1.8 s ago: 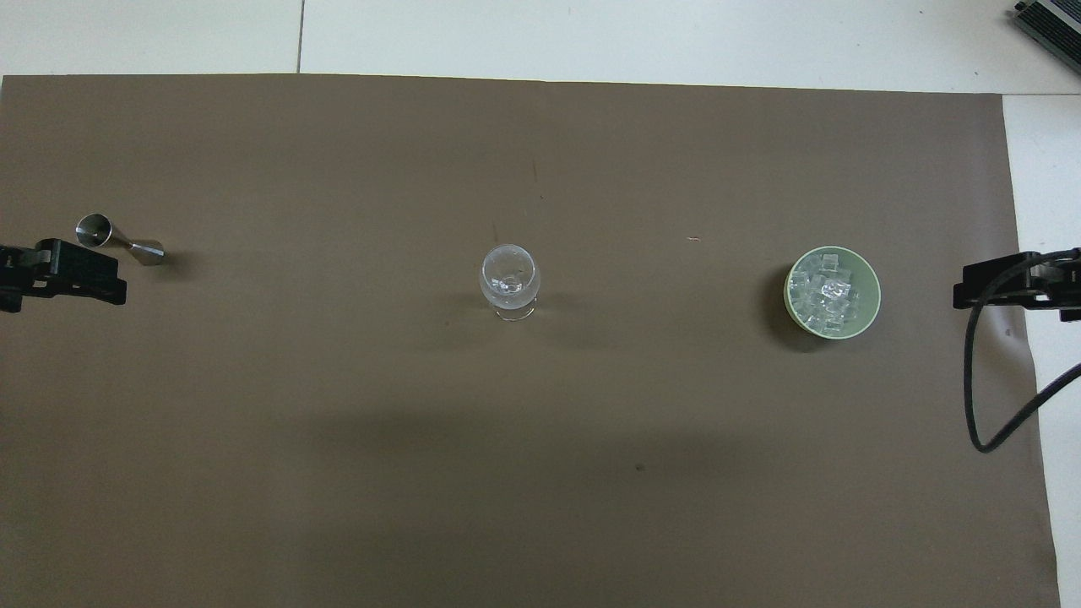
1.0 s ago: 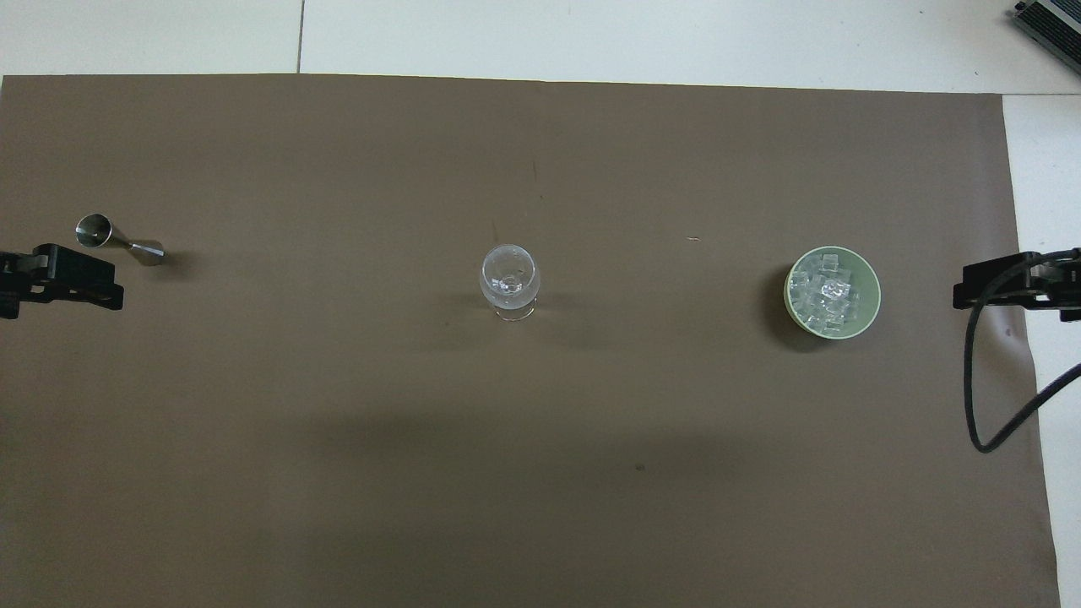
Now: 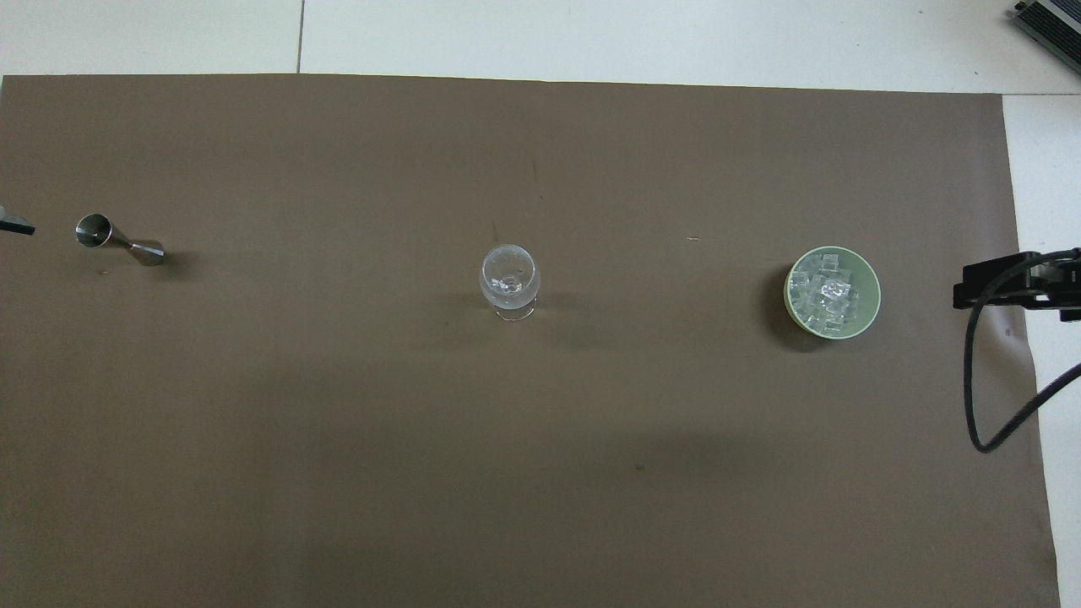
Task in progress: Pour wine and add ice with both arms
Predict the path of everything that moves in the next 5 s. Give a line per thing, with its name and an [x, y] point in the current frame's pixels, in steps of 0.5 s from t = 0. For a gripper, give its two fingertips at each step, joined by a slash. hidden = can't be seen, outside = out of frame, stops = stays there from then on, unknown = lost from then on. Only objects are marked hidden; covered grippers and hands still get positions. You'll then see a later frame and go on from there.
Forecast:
robot's left gripper: [28, 229]/outside outside outside outside outside/[0, 332] outside/[11, 320] outside/[27, 319] outside/[41, 312] [6, 264]/[54, 302] [25, 261]/[72, 297] [35, 249]/[84, 283]

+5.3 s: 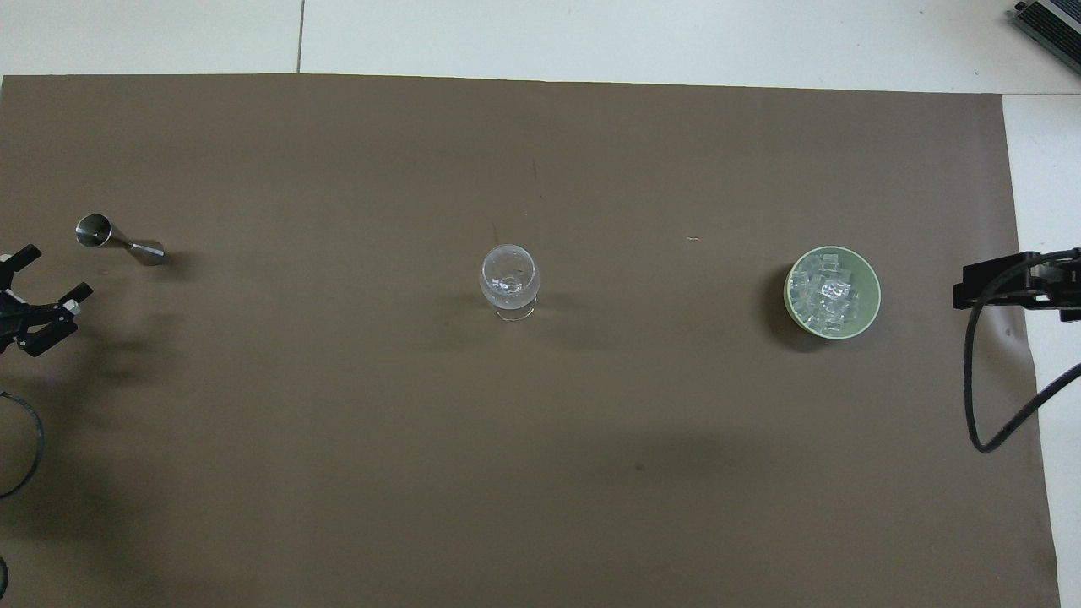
robot's left gripper: [57, 251]/[105, 284] [68, 249]/[117, 280] [76, 241]/[124, 270] [77, 238]/[127, 266] [93, 231]/[143, 260] [99, 231]/[143, 257] [104, 231]/[141, 253] [107, 231]/[141, 251] stops

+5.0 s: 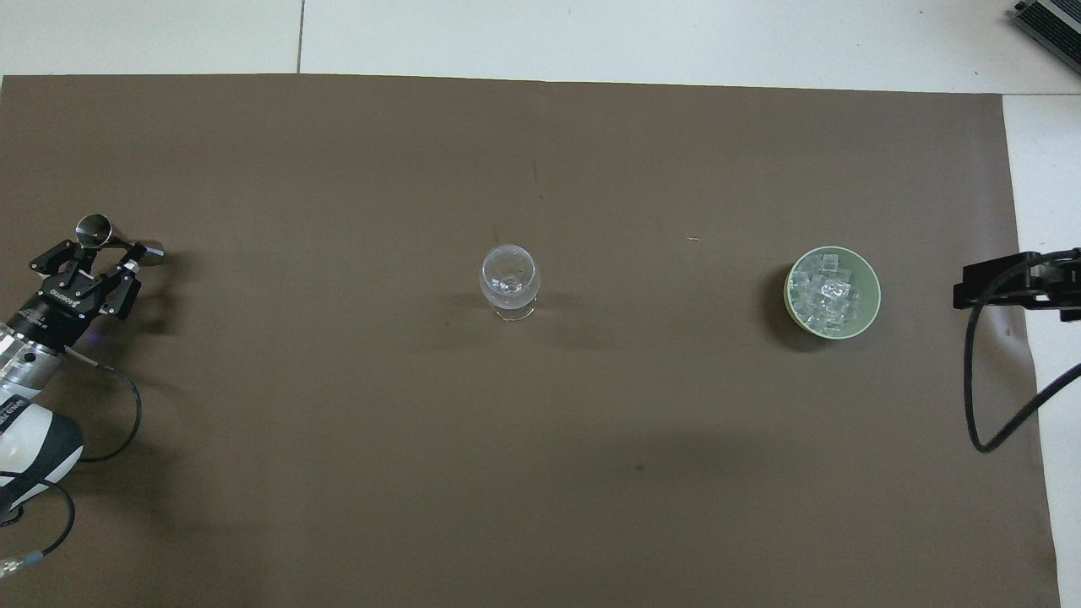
steel jigger: [120, 241] [120, 241] [120, 241] [120, 241] [121, 241] [123, 238] [124, 238] [129, 233] [152, 218] [191, 198] [235, 190]
robot's left gripper: [111, 227]/[140, 244] [111, 227]/[139, 242] [117, 230]/[139, 243] [119, 231]/[138, 242] [123, 231]/[138, 239] [127, 229]/[140, 236] [129, 229]/[141, 235] [130, 225]/[142, 232] [150, 207]/[162, 215] [189, 188]/[201, 196] [244, 179]/[256, 189]

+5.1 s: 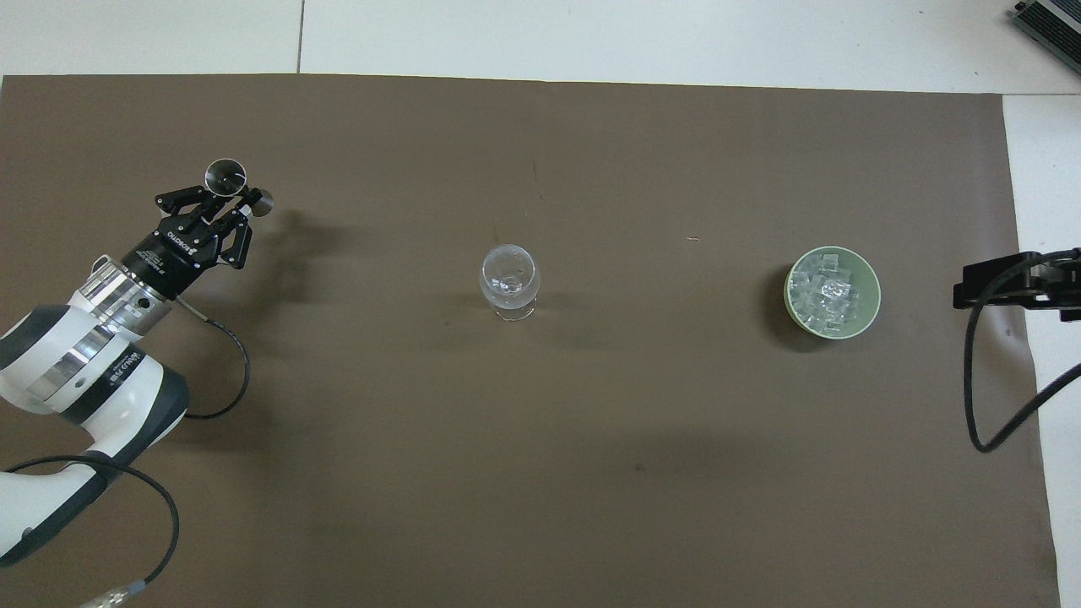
steel jigger: [241, 189] [286, 182] [335, 187] [379, 200] [409, 212] [433, 223] [444, 230] [446, 233] [450, 235] stops
robot's left gripper: [250, 178]/[261, 188] [295, 170]/[306, 181] [344, 178]/[356, 189] [383, 191]/[394, 202] [413, 203]/[424, 215] [435, 211]/[446, 224] [441, 218]/[451, 232] [440, 217]/[449, 231] [447, 222]/[454, 236] stops

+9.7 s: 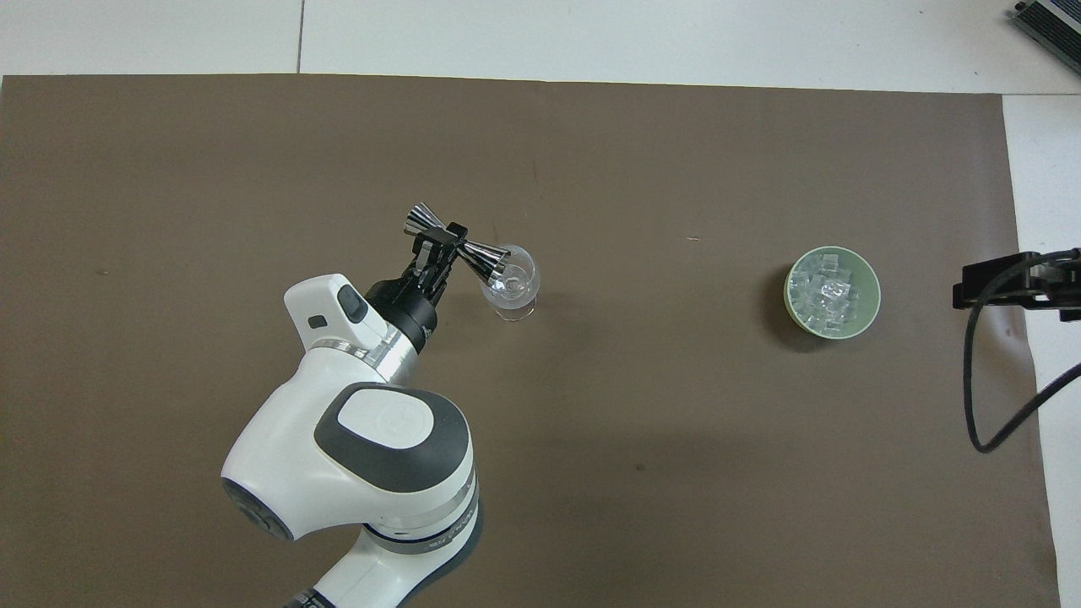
steel jigger: [456, 241] [463, 232] [466, 233] [474, 239] [456, 235] [380, 205] [266, 200] [196, 210] [145, 232] [93, 261] [93, 267]
robot's left gripper: [458, 224]/[456, 237] [464, 212]/[460, 224] [471, 214]/[465, 225] [479, 221]/[471, 231] [476, 221]/[469, 231] [377, 187]/[377, 201] [257, 178]/[266, 192] [165, 200]/[183, 211] [114, 233]/[133, 241] [92, 255]/[109, 260] [103, 262]/[119, 267]
robot's right gripper: [1064, 308]/[963, 296] [1059, 307]/[959, 295] [1053, 306]/[954, 294] [1051, 303]/[953, 292] [1041, 278]/[944, 270] [984, 246]/[901, 263] [920, 233]/[858, 268] [884, 258]/[831, 291] [869, 272]/[820, 302] [853, 280]/[816, 303] [845, 284]/[820, 300]

